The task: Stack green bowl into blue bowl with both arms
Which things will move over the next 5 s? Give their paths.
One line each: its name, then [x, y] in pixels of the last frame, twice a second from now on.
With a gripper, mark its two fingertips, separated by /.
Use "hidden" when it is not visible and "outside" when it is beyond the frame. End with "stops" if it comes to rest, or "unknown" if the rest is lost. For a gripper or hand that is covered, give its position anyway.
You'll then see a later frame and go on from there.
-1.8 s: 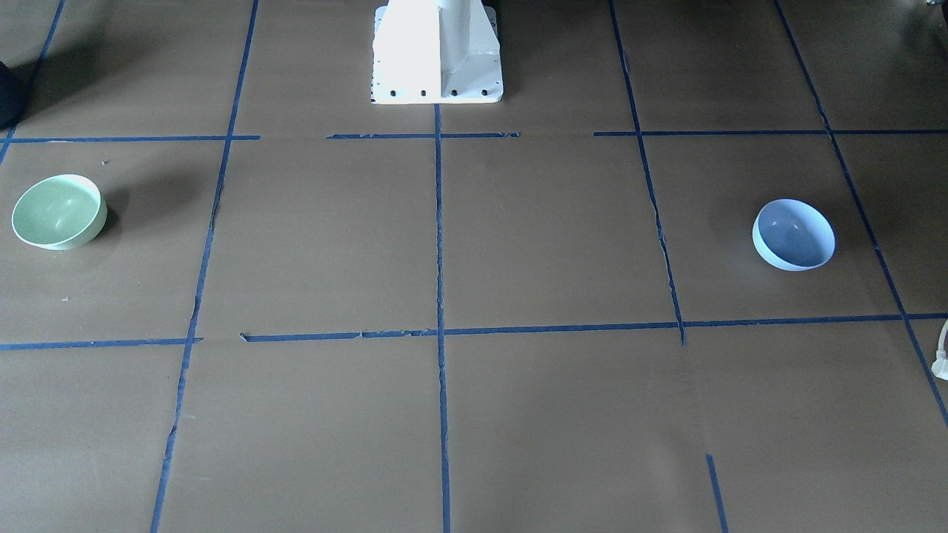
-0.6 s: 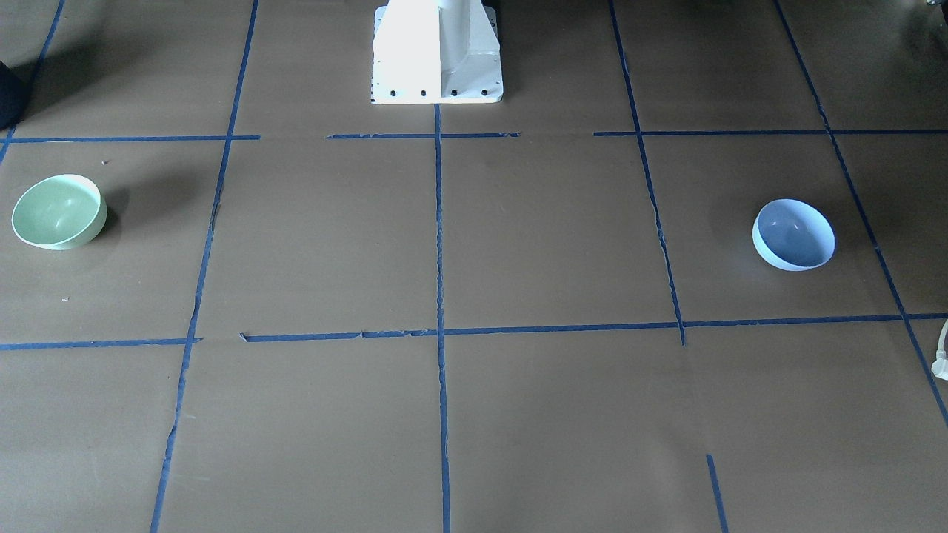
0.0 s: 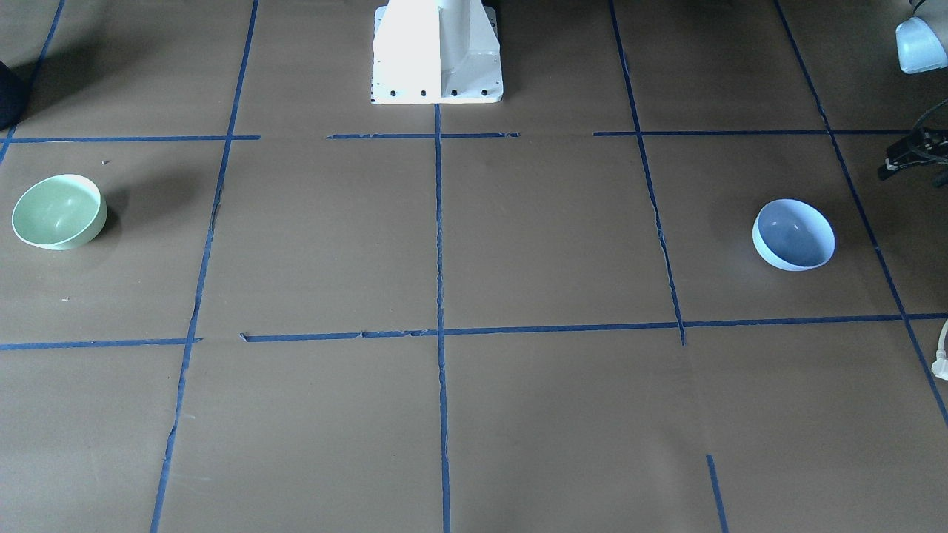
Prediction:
blue bowl: [794, 235] [794, 235] [794, 235] [737, 232] [622, 225] [508, 219] [441, 214] stops
robot's left gripper: [929, 183]/[880, 176] [870, 217]/[827, 215] [843, 230]/[804, 230] [810, 240]/[793, 239] [723, 252]/[721, 252] [505, 222]/[502, 222] [469, 217]/[467, 217] [468, 214]/[464, 214] [475, 214]/[458, 214] [524, 207]/[478, 202] [533, 204]/[487, 200]
robot's right gripper: outside outside outside outside outside outside outside outside outside outside [21, 202]/outside

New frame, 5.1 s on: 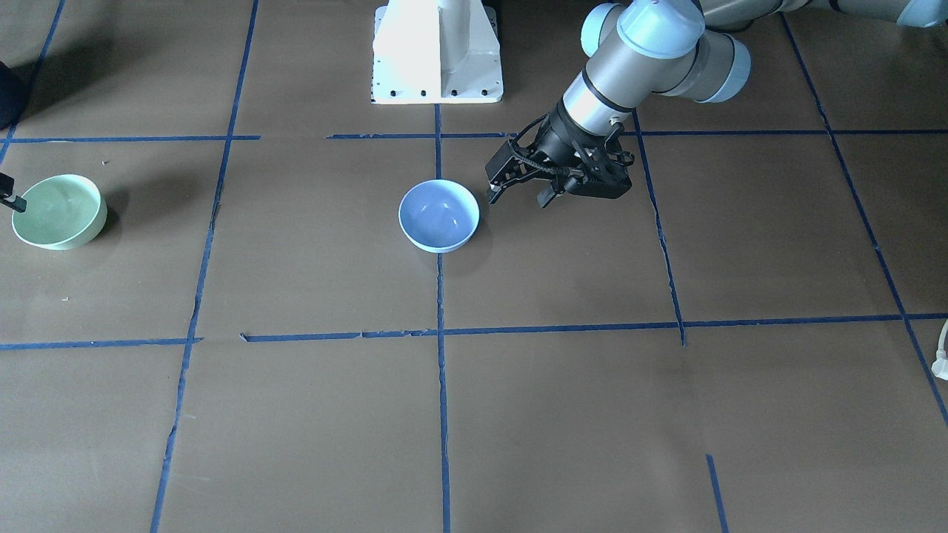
green bowl: [59, 212] [59, 212] [98, 209] [213, 202] [329, 194] [393, 193] [414, 195] [436, 198] [444, 204] [438, 212] [438, 212]
robot's left gripper: [534, 204]/[488, 200] [535, 204]/[488, 200] [535, 203]/[488, 199] [535, 194]/[487, 187] [543, 192]/[494, 182] [544, 195]/[495, 185] [547, 197]/[499, 188] [547, 196]/[499, 187] [547, 195]/[499, 186] [549, 195]/[501, 186] [574, 203]/[526, 195]
robot's right gripper: [32, 206]/outside [66, 210]/[22, 220] [68, 217]/[51, 220] [102, 208]/[98, 209] [283, 204]/[281, 205] [404, 197]/[400, 198] [422, 201]/[419, 201] [424, 205]/[421, 205] [418, 207]/[414, 207] [396, 195]/[356, 196] [253, 204]/[210, 203]

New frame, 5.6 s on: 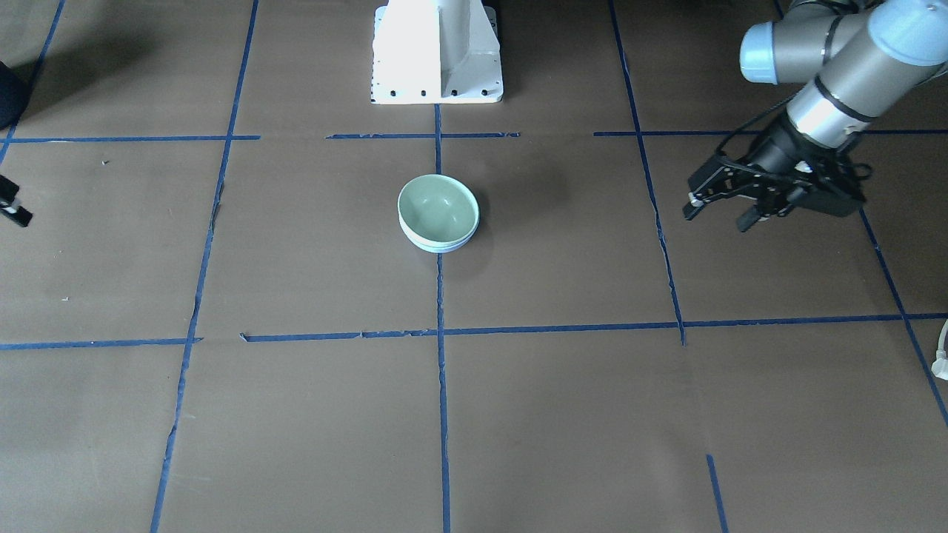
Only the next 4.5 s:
robot's left gripper: [737, 229]/[688, 217] [940, 227]/[880, 209] outside outside outside outside outside outside outside outside
robot's right gripper: [30, 222]/outside outside outside outside outside outside outside outside outside outside

